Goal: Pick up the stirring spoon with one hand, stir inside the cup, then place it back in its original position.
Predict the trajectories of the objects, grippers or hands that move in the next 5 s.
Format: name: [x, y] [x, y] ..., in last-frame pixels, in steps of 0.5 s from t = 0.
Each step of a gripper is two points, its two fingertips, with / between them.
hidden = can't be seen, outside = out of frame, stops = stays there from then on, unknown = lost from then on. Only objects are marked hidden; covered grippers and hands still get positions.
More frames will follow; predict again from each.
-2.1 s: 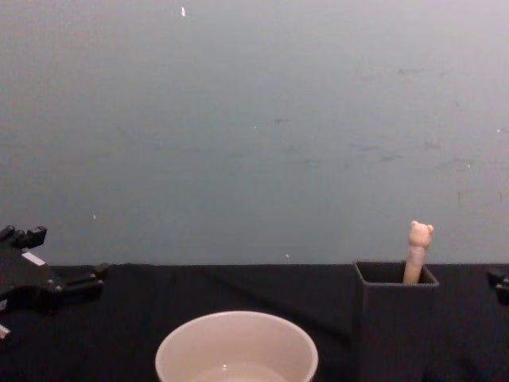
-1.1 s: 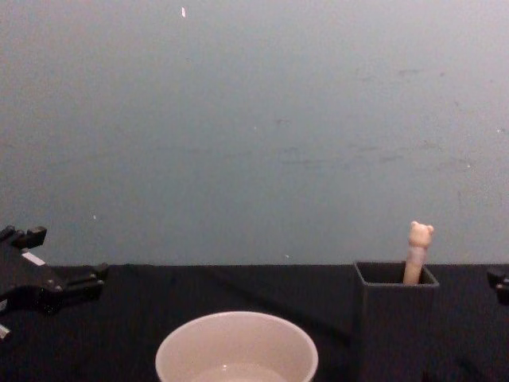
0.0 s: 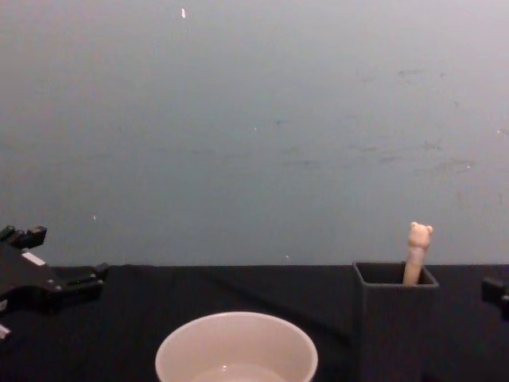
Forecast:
spoon with bear-shaped handle: [407, 302] [407, 302] [407, 302] [407, 302] [407, 302] [407, 302] [409, 302] [411, 302] [411, 302] [407, 259] [402, 206]
robot's right gripper: [494, 287]/outside [435, 258]/[485, 235] [407, 242]/[455, 226] [398, 246]/[445, 233] [398, 245]/[444, 233] [399, 245]/[442, 233] [410, 242]/[431, 236] [418, 241]/[428, 238] [418, 241]/[428, 238] [421, 218]/[431, 215] [430, 143]/[440, 143]

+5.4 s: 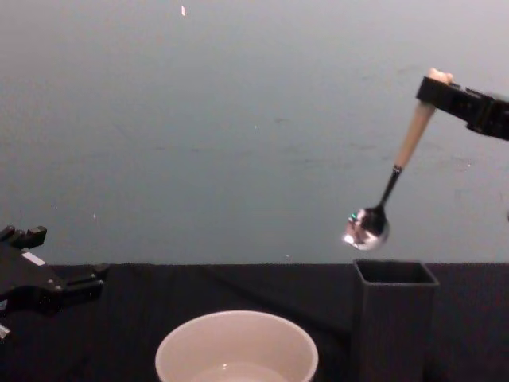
spoon with bear-shaped handle: [398, 164] [330, 207] [283, 251] [251, 297] [229, 330] [251, 310] [272, 314] [259, 329] [231, 325] [235, 307] [271, 305]
robot's right gripper: [426, 89]/[436, 90] [348, 111]/[358, 110] [287, 191]/[298, 186] [248, 253]/[258, 245] [216, 266]/[227, 259] [237, 240]/[248, 234] [272, 242]/[283, 236] [256, 265]/[267, 257] [209, 256]/[221, 248] [226, 233]/[238, 227] [273, 230]/[283, 223]

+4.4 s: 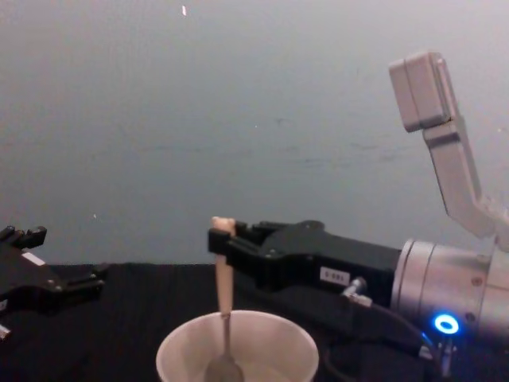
spoon with bear-shaped handle: [225, 309] [275, 298] [256, 333] [221, 318] [229, 303] [262, 304] [241, 323] [213, 324] [237, 309] [252, 297] [260, 287]
robot's right gripper: [217, 239]/[229, 232] [268, 227]/[279, 221] [253, 263]/[264, 255] [209, 245]/[221, 238] [221, 232]/[232, 226] [261, 230]/[272, 224] [235, 257]/[246, 249] [201, 255]/[213, 249] [226, 234]/[237, 229] [255, 240]/[266, 234] [247, 234]/[258, 229]

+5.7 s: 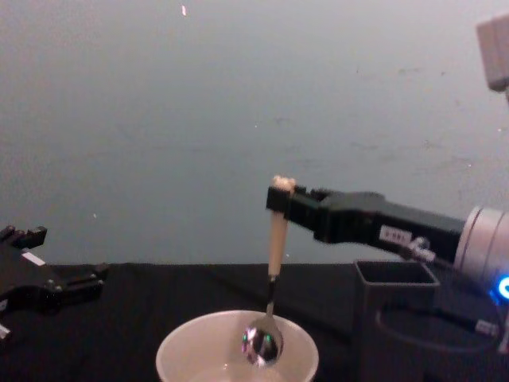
spoon with bear-shaped handle: [272, 273] [305, 206] [362, 166] [412, 176] [401, 235] [392, 276] [390, 295] [394, 297] [395, 298] [400, 303] [402, 305]
robot's right gripper: [277, 197]/[288, 195] [315, 125]/[326, 126] [382, 87]/[392, 87] [433, 97]/[444, 98] [411, 160]/[421, 160] [396, 219]/[406, 218] [398, 231]/[409, 230] [401, 232]/[411, 231] [400, 232]/[411, 231] [386, 233]/[418, 229] [380, 234]/[427, 229]

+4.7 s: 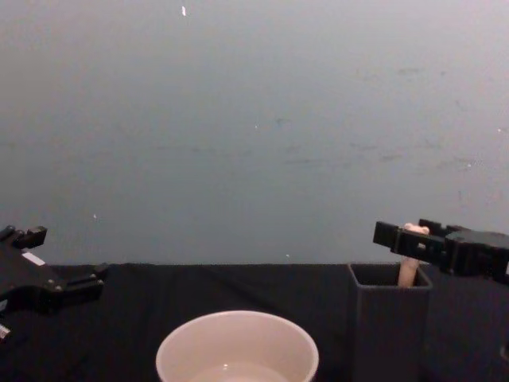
robot's right gripper: [382, 234]/[423, 229] [383, 214]/[433, 207] [441, 196]/[506, 183] [455, 294]/outside stops

